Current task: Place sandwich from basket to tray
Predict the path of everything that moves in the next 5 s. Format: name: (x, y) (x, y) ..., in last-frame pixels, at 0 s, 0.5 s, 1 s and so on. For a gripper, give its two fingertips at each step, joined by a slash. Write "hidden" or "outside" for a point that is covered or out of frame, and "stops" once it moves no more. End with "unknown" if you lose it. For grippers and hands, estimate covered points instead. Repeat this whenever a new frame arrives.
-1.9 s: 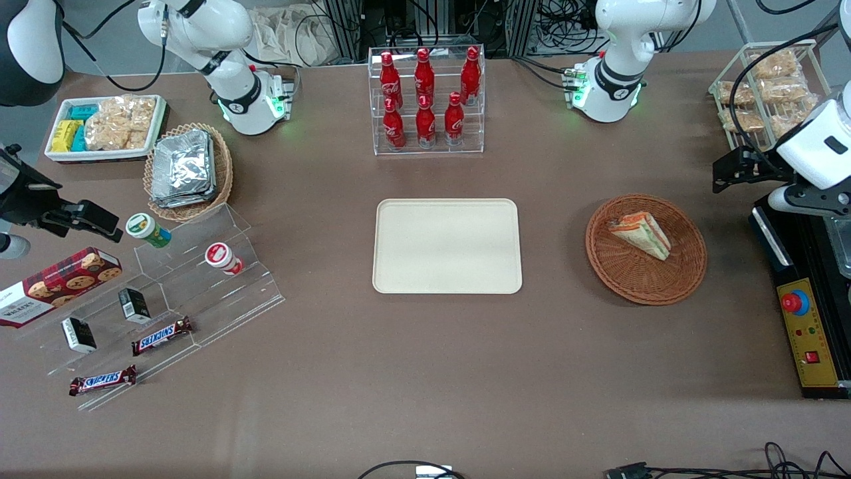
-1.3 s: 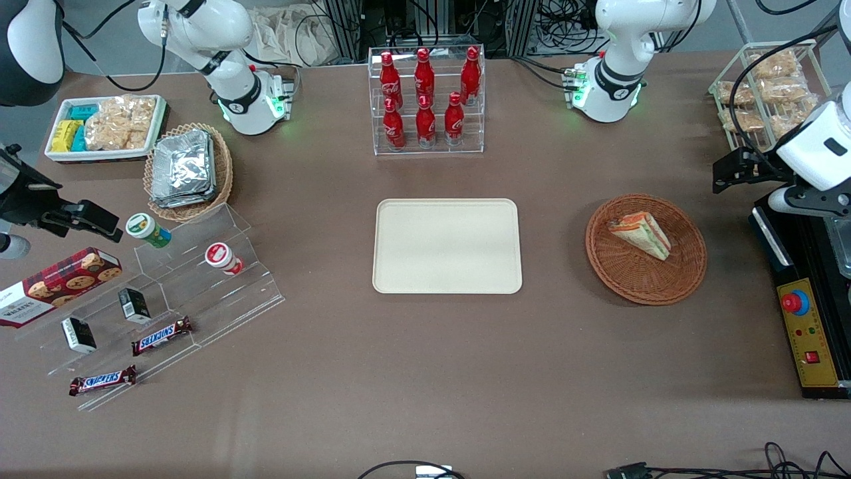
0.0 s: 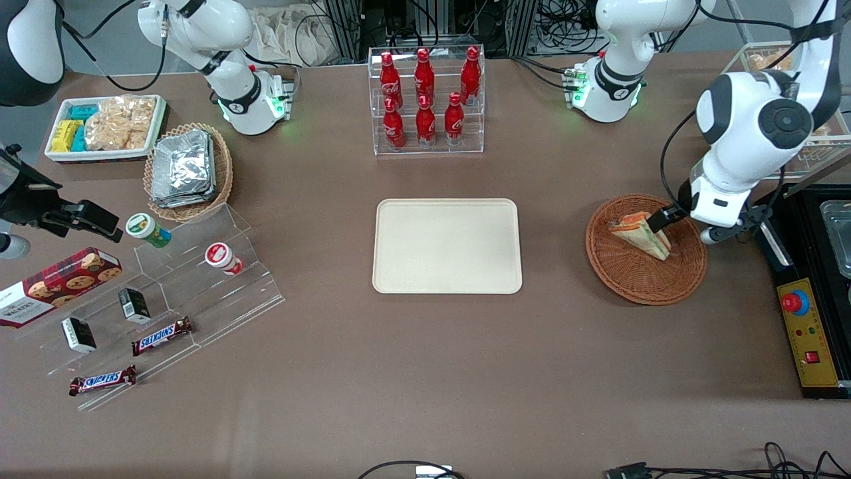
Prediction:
triangular sandwich: (641, 234) (641, 234) (641, 234) (641, 234) (641, 234) (656, 230) (672, 228) (656, 229) (614, 230) (552, 232) (499, 235)
gripper: (654, 229)/(688, 212) (641, 233)/(670, 214) (635, 237)/(661, 217) (635, 237)/(659, 218) (639, 233)/(647, 226) (650, 224)/(655, 221) (675, 216)/(681, 215) (666, 215)/(672, 217) (616, 210)/(622, 212) (550, 211)/(556, 213) (491, 213)/(497, 215)

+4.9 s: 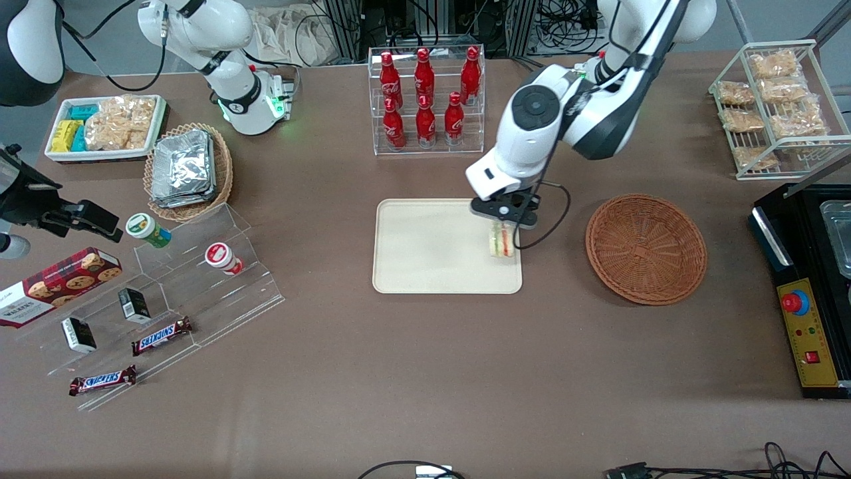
triangular sandwich: (501, 234) (486, 238) stops
gripper: (498, 212)/(504, 214) (483, 218)/(488, 219) (480, 229)/(485, 230) (484, 232)/(488, 233) (481, 232)/(491, 236) (472, 229)/(500, 238) (470, 234)/(506, 240) (522, 254)/(565, 251) (596, 269)/(642, 262) (676, 255)/(728, 252) (721, 233)/(775, 231)

